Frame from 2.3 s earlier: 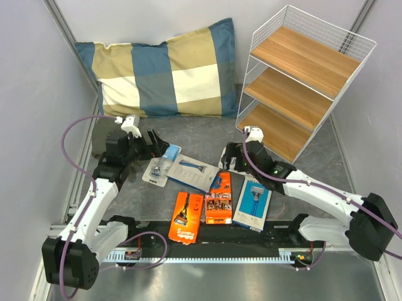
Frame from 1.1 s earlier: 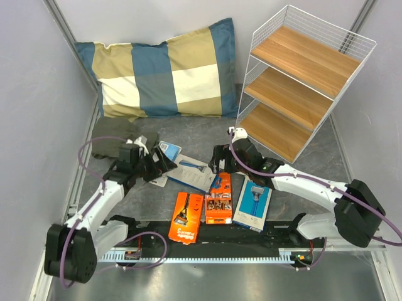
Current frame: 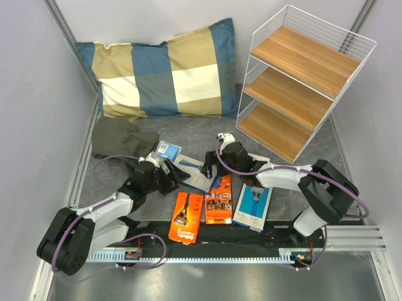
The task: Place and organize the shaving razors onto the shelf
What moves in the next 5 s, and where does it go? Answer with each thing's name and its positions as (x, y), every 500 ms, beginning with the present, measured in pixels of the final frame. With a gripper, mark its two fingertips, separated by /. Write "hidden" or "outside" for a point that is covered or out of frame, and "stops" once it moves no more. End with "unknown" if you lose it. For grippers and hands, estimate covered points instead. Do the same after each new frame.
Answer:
white razor box with blue sides: (193, 174) (190, 172) (194, 164) (199, 160) (204, 161) (217, 166) (217, 165) (240, 143) (252, 138) (245, 139) (243, 140)
robot's left gripper: (178, 185)/(189, 175) (178, 181)/(187, 172) (190, 172)/(192, 171) (195, 163)/(197, 164) (200, 168)/(201, 170) (212, 173)/(213, 175) (208, 156)/(214, 164) (197, 141)/(209, 148) (203, 149)/(210, 156) (210, 149)/(212, 157) (218, 150)/(219, 156)
robot's right gripper: (203, 170)/(218, 165) (197, 178)/(208, 172) (195, 179)/(205, 174) (211, 159)/(222, 153) (217, 159)/(224, 150) (216, 168)/(217, 159) (216, 166)/(219, 159) (236, 141)/(245, 138) (253, 136)/(258, 137) (244, 136)/(247, 135) (240, 138)/(242, 137)

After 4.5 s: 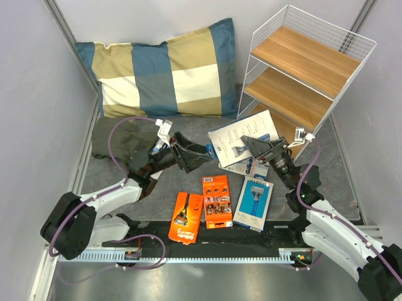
white razor box with blue sides: (244, 139) (243, 140) (243, 142) (244, 136) (242, 115) (246, 82) (261, 54) (279, 39) (295, 30) (293, 34) (286, 41)
robot's left gripper: (210, 149)/(212, 157) (219, 150)/(219, 156) (223, 151)/(223, 154) (223, 153)/(223, 155) (222, 125)/(225, 127) (224, 96)/(225, 97) (241, 68)/(240, 65) (252, 46)/(252, 42) (277, 47)/(279, 42) (277, 46)/(279, 40) (274, 53)/(277, 47)
robot's right gripper: (244, 136)/(246, 135) (240, 138)/(242, 138) (242, 138)/(245, 137) (243, 144)/(248, 142) (248, 148)/(257, 143) (244, 155)/(255, 149) (242, 160)/(254, 155) (242, 162)/(254, 157) (242, 164)/(255, 159) (242, 167)/(255, 163) (243, 169)/(255, 164)

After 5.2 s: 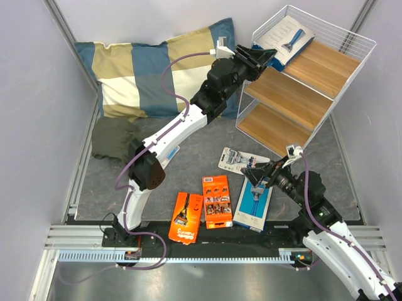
robot's left gripper: (272, 57)/(275, 51) (268, 58)/(275, 46) (261, 64)/(276, 50) (256, 67)/(270, 56) (264, 63)/(266, 61) (273, 63)/(274, 62) (273, 63)/(277, 60) (231, 87)/(246, 87) (199, 127)/(215, 131) (211, 156)/(226, 160) (228, 177)/(240, 181)
robot's right gripper: (243, 169)/(255, 164) (244, 169)/(256, 165) (244, 171)/(256, 166) (243, 172)/(256, 168) (243, 172)/(256, 168) (243, 173)/(256, 169) (244, 173)/(256, 169) (243, 174)/(256, 171) (242, 176)/(255, 173) (242, 177)/(257, 176) (246, 175)/(261, 175)

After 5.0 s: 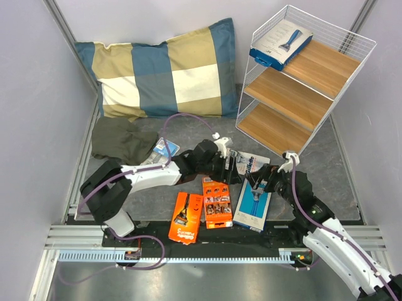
blue Harry's razor box: (253, 204) (255, 206) (257, 209) (244, 196) (228, 179) (216, 182) (215, 188) (217, 191) (223, 181) (237, 160) (254, 145)
robot's left gripper: (229, 177)/(241, 181) (243, 193)/(251, 196) (250, 195)/(250, 195) (237, 182)/(237, 182) (220, 167)/(220, 167) (204, 167)/(204, 167) (209, 174)/(209, 174) (206, 171)/(212, 176) (197, 155)/(209, 161) (193, 153)/(206, 157) (202, 160)/(212, 164)
robot's right gripper: (247, 174)/(262, 174) (254, 169)/(271, 171) (256, 169)/(272, 171) (256, 168)/(273, 169) (247, 171)/(263, 169) (229, 182)/(239, 177) (227, 181)/(232, 177) (227, 181)/(229, 179) (227, 181)/(230, 179) (239, 162)/(242, 161) (270, 145)/(273, 145)

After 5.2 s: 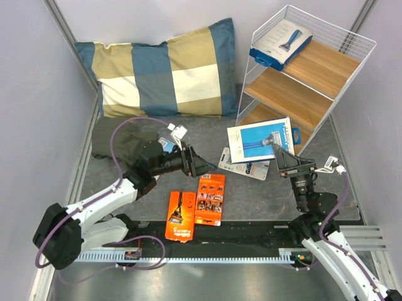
blue Harry's razor box: (261, 140) (255, 144) (250, 145) (249, 144) (249, 140) (242, 126) (235, 102) (251, 81) (288, 65) (326, 52) (328, 47)
robot's left gripper: (209, 162)/(216, 166) (220, 157)/(222, 163) (224, 155)/(224, 158) (226, 156)/(226, 156) (226, 157)/(226, 157) (218, 137)/(218, 137) (209, 123)/(210, 123) (224, 101)/(224, 101) (265, 86)/(266, 86) (298, 75)/(298, 74) (305, 71)/(305, 71)
robot's right gripper: (275, 144)/(276, 145) (268, 147)/(268, 147) (264, 148)/(264, 148) (264, 148)/(263, 147) (262, 151)/(262, 150) (259, 153)/(260, 152) (253, 155)/(255, 155) (250, 156)/(254, 157) (248, 159)/(252, 160) (246, 164)/(251, 165) (246, 167)/(251, 167)

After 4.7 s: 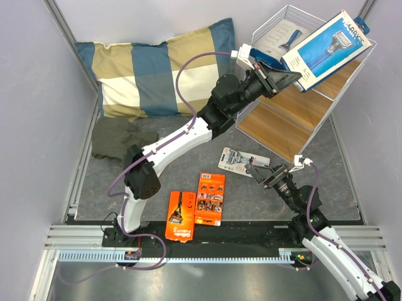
blue Harry's razor box: (326, 51) (328, 46) (323, 54) (322, 63) (325, 58) (320, 63) stops
robot's left gripper: (300, 75)/(300, 74) (304, 70)/(305, 70) (303, 75)/(303, 74) (302, 78)/(305, 75) (303, 76)/(303, 76) (300, 79)/(306, 73) (293, 82)/(307, 72) (250, 112)/(264, 107) (188, 129)/(204, 128) (179, 145)/(199, 146) (185, 167)/(205, 169)
robot's right gripper: (246, 165)/(251, 166) (246, 168)/(251, 168) (246, 169)/(251, 169) (246, 170)/(251, 171) (246, 170)/(252, 171) (246, 172)/(252, 173) (245, 174)/(252, 175) (249, 169)/(257, 170) (244, 161)/(255, 162) (237, 139)/(250, 141) (237, 115)/(253, 123)

